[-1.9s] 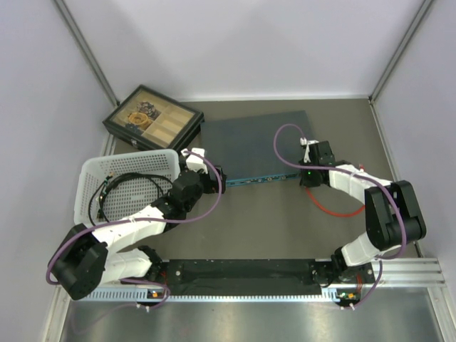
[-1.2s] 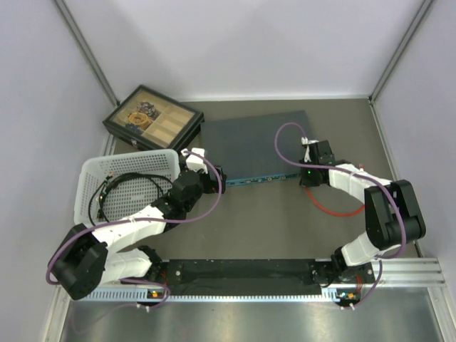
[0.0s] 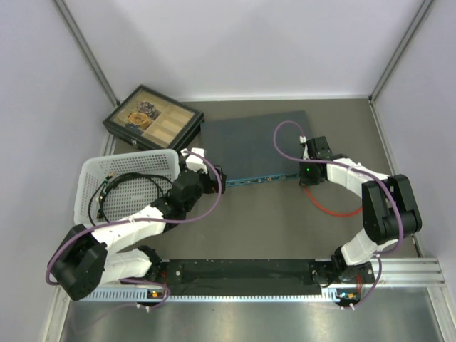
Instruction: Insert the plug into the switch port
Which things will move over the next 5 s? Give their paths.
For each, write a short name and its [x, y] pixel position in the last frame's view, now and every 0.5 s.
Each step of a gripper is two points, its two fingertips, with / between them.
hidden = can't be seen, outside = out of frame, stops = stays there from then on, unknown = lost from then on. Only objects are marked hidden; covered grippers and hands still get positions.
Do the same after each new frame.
dark network switch: [260, 147] [259, 145] [259, 143] [259, 143] [259, 143] [259, 143] [258, 148] [264, 151] [269, 152] [262, 165] [260, 168]
red network cable: [341, 202] [341, 197] [341, 194] [341, 194] [341, 194] [341, 194] [334, 203] [321, 226] [287, 243] [252, 261] [245, 264]
robot's left gripper: [203, 171]/[225, 175] [203, 171]/[225, 174] [203, 171]/[225, 174] [201, 157]/[225, 158] [196, 161]/[218, 157] [204, 169]/[225, 165] [206, 170]/[226, 167] [207, 159]/[228, 158] [212, 135]/[232, 138] [246, 150]/[263, 159] [228, 162]/[247, 175]
robot's right gripper: [302, 183]/[302, 183] [303, 181]/[303, 181] [301, 172]/[305, 172] [297, 154]/[318, 152] [310, 141]/[329, 144] [304, 147]/[320, 152] [303, 159]/[320, 163] [297, 183]/[316, 186] [276, 202]/[296, 203] [252, 233]/[268, 227] [290, 191]/[311, 190]

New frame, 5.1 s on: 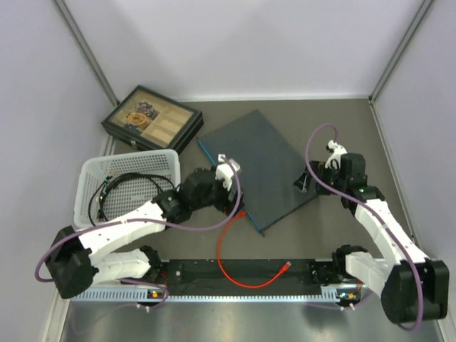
red network cable: [245, 264] [245, 264] [246, 264] [246, 264] [251, 263] [256, 260] [258, 259] [258, 259] stops
robot's left gripper: [228, 188]/[244, 202] [227, 212]/[236, 225] [241, 217]/[242, 219] [241, 217]/[242, 219] [245, 215]/[246, 216] [248, 213]/[249, 214] [250, 213]/[251, 214] [249, 213]/[250, 214] [249, 207]/[252, 211] [231, 168]/[248, 186] [153, 158]/[179, 152]
robot's right gripper: [295, 183]/[315, 184] [299, 162]/[316, 165] [297, 159]/[313, 162] [293, 159]/[306, 162] [289, 162]/[304, 162] [288, 162]/[304, 159] [288, 162]/[305, 159] [288, 161]/[305, 158] [292, 161]/[310, 161] [295, 170]/[314, 172] [282, 174]/[300, 171]

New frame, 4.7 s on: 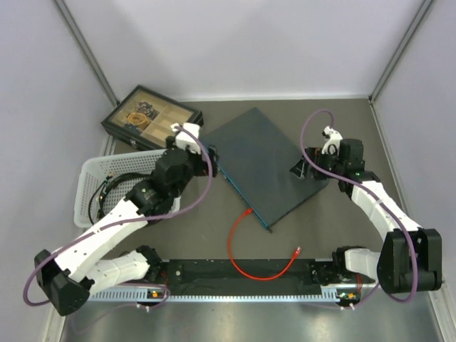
short black network cable: [127, 185] [127, 185] [127, 185] [127, 185] [127, 185] [129, 180] [123, 165] [119, 139] [171, 121] [238, 161] [260, 184]
robot's left gripper: [191, 149]/[217, 155] [131, 173]/[153, 160] [138, 177]/[149, 169] [144, 175]/[149, 171] [144, 176]/[148, 172] [145, 178]/[145, 178] [129, 154]/[129, 154] [122, 127]/[122, 127] [189, 127]/[189, 127] [244, 181]/[244, 181] [257, 206]/[257, 206]
robot's right gripper: [291, 170]/[309, 169] [276, 178]/[293, 175] [273, 181]/[290, 177] [273, 181]/[290, 177] [273, 181]/[290, 177] [273, 181]/[290, 177] [274, 179]/[290, 175] [275, 176]/[292, 171] [277, 172]/[294, 165] [282, 167]/[299, 161] [281, 173]/[300, 170]

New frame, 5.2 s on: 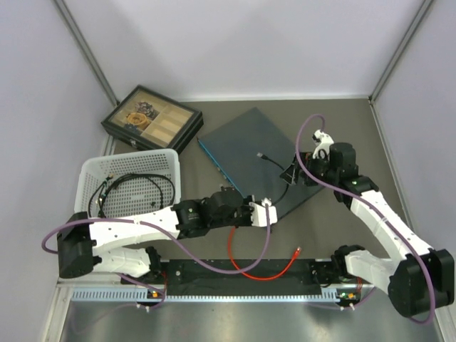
short black network cable: [265, 189] [266, 187] [274, 174] [288, 151] [282, 150] [266, 180] [266, 184] [265, 186] [256, 185] [255, 189] [260, 205]
robot's left gripper: [259, 209]/[259, 209] [259, 208]/[259, 208] [256, 204]/[257, 206] [235, 173]/[248, 188] [204, 151]/[227, 152] [197, 161]/[216, 153] [218, 178]/[235, 169] [233, 180]/[238, 177] [229, 170]/[229, 170] [227, 167]/[227, 167] [241, 177]/[241, 177]
robot's right gripper: [281, 175]/[299, 174] [276, 171]/[285, 171] [275, 166]/[275, 166] [307, 108]/[307, 108] [283, 148]/[283, 148] [256, 176]/[256, 176] [251, 180]/[251, 180] [248, 183]/[248, 183] [245, 196]/[253, 181] [261, 177]/[277, 160] [259, 174]/[270, 160]

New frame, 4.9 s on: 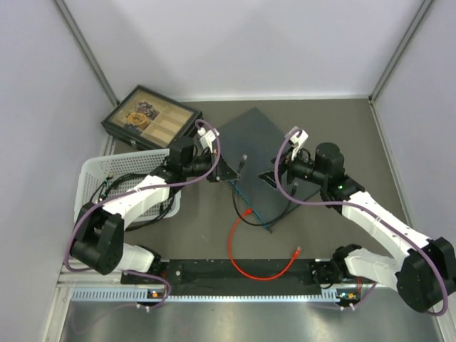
short black network cable: [260, 204] [259, 209] [258, 213] [255, 215] [240, 217] [224, 217] [223, 216] [225, 216] [226, 217] [226, 218] [236, 240]
robot's left gripper: [240, 177]/[240, 177] [242, 178]/[242, 178] [248, 183]/[248, 183] [249, 187]/[249, 187] [245, 183]/[248, 185] [242, 181]/[248, 199] [251, 173]/[255, 185] [254, 181]/[255, 184] [253, 181]/[254, 184] [252, 182]/[253, 185] [242, 198]/[244, 201]
robot's right gripper: [259, 173]/[271, 160] [260, 169]/[266, 150] [259, 172]/[259, 151] [256, 175]/[255, 165] [258, 175]/[258, 174] [257, 178]/[257, 177] [257, 182]/[257, 182] [257, 182]/[257, 182] [256, 183]/[256, 182] [256, 185]/[256, 182] [273, 173]/[287, 156]

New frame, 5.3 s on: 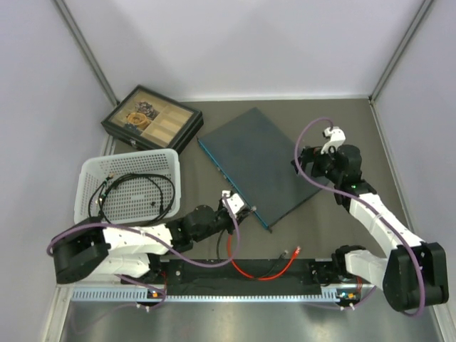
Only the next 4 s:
short black network cable: [244, 256] [250, 262] [253, 265] [254, 265] [254, 265] [255, 265] [256, 265] [258, 265] [260, 264]
robot's left gripper: [248, 210]/[250, 212] [249, 214]/[251, 216] [250, 219]/[252, 221] [251, 220]/[252, 222] [252, 218]/[253, 219] [252, 218]/[254, 220] [254, 217]/[256, 218] [255, 215]/[256, 217] [259, 212]/[261, 214]
robot's right gripper: [293, 161]/[314, 158] [303, 161]/[322, 166] [300, 161]/[319, 167] [299, 161]/[317, 167] [299, 161]/[317, 167] [298, 161]/[315, 166] [295, 160]/[312, 165] [293, 161]/[309, 164] [287, 162]/[302, 165]

